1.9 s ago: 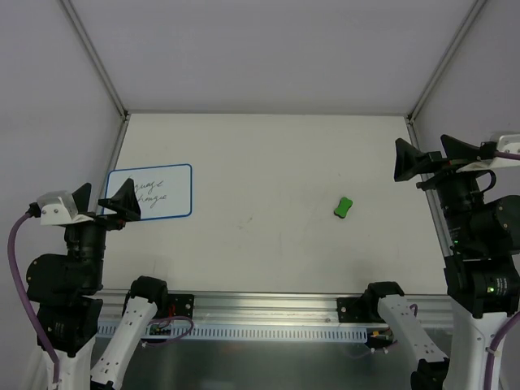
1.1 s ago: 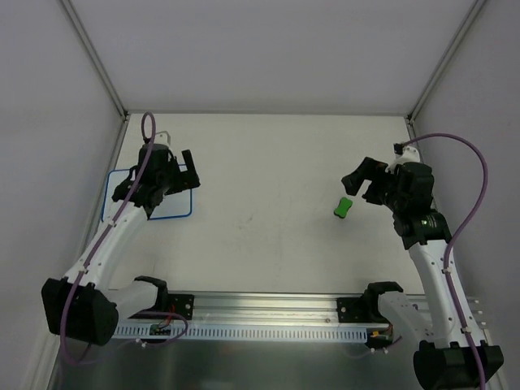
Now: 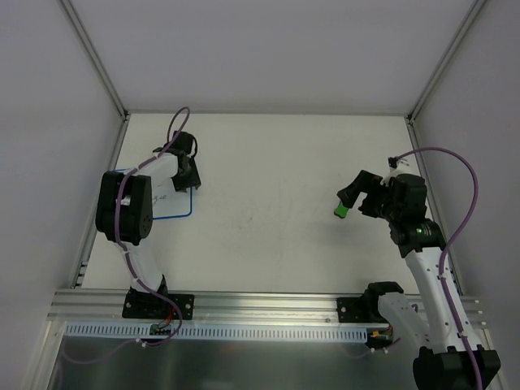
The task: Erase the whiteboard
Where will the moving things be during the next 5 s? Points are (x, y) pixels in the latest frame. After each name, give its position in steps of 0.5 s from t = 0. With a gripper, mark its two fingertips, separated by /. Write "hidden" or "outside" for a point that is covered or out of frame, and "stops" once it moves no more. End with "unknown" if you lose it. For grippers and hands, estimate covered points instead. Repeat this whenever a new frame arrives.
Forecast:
blue-framed whiteboard: (148, 193) (162, 196) (230, 217) (245, 223) (245, 223) (245, 223) (245, 223) (249, 222) (253, 223) (254, 223) (263, 224)
green eraser: (343, 207) (343, 207) (343, 207) (343, 207) (343, 207) (343, 207) (343, 207) (343, 207) (343, 207) (344, 208) (312, 204)
robot's left gripper: (187, 190)/(195, 188) (207, 191)/(207, 190) (280, 214)/(282, 213) (296, 199)/(315, 196) (210, 191)/(234, 181) (195, 219)/(207, 213) (198, 217)/(200, 217) (202, 218)/(202, 218) (206, 220)/(206, 220) stops
robot's right gripper: (340, 193)/(363, 200) (340, 193)/(364, 201) (342, 194)/(365, 202) (344, 197)/(368, 207) (341, 201)/(366, 213) (337, 200)/(361, 212) (336, 200)/(360, 212) (338, 204)/(360, 215) (338, 198)/(354, 207) (340, 204)/(349, 208) (315, 198)/(320, 199)

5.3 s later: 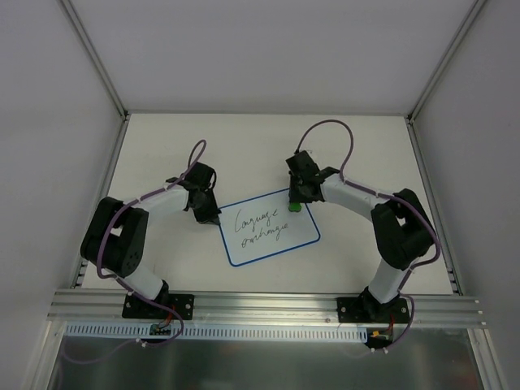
blue-framed whiteboard: (267, 225) (273, 227) (276, 227) (277, 227) (279, 227) (278, 227) (277, 225) stops
green eraser: (295, 202) (274, 216) (286, 219) (301, 222) (283, 231) (301, 233) (287, 231) (286, 223) (270, 213) (251, 213) (267, 217)
robot's left gripper: (220, 223)/(220, 223) (227, 222)/(227, 222) (228, 221)/(228, 221) stops
robot's right gripper: (293, 198)/(298, 199) (274, 210)/(279, 209) (278, 216)/(283, 215) (295, 217)/(300, 217) (274, 229)/(279, 229) (302, 230)/(307, 230) (259, 238)/(264, 236) (292, 222)/(297, 222) (263, 209)/(268, 208) (246, 212)/(251, 211) (270, 219)/(274, 219)

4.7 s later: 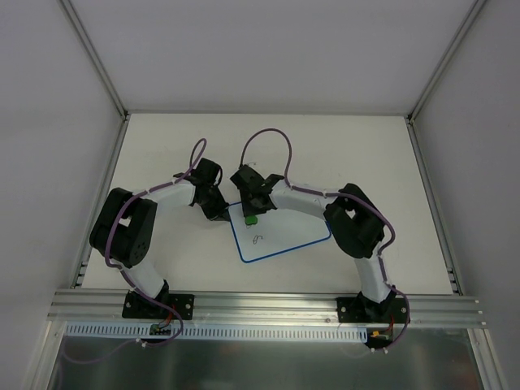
green eraser: (250, 215) (279, 219) (250, 222) (266, 231) (268, 236) (257, 239) (280, 233) (322, 218) (355, 201) (361, 203) (361, 203)
robot's left gripper: (230, 219)/(230, 219) (230, 218)/(230, 218) (229, 218)/(229, 218) (229, 218)/(229, 218) (229, 217)/(229, 217) (229, 217)/(229, 217) (228, 216)/(228, 216) (227, 216)/(227, 216) (219, 205)/(219, 205) (189, 190)/(201, 187) (156, 180)/(187, 175)
robot's right gripper: (248, 214)/(252, 213) (277, 216)/(282, 216) (247, 220)/(252, 219) (250, 226)/(254, 224) (277, 233)/(282, 231) (245, 241)/(249, 239) (281, 227)/(286, 226) (316, 216)/(321, 215) (356, 198)/(360, 200) (356, 199)/(366, 205) (370, 175)/(397, 186)

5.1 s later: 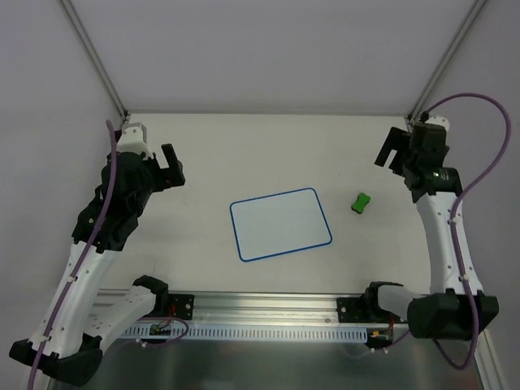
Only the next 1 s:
robot's left gripper: (146, 169)/(179, 164) (94, 141)/(135, 134) (71, 144)/(115, 135)
robot's right gripper: (384, 157)/(415, 168) (432, 145)/(478, 153) (436, 150)/(484, 158)

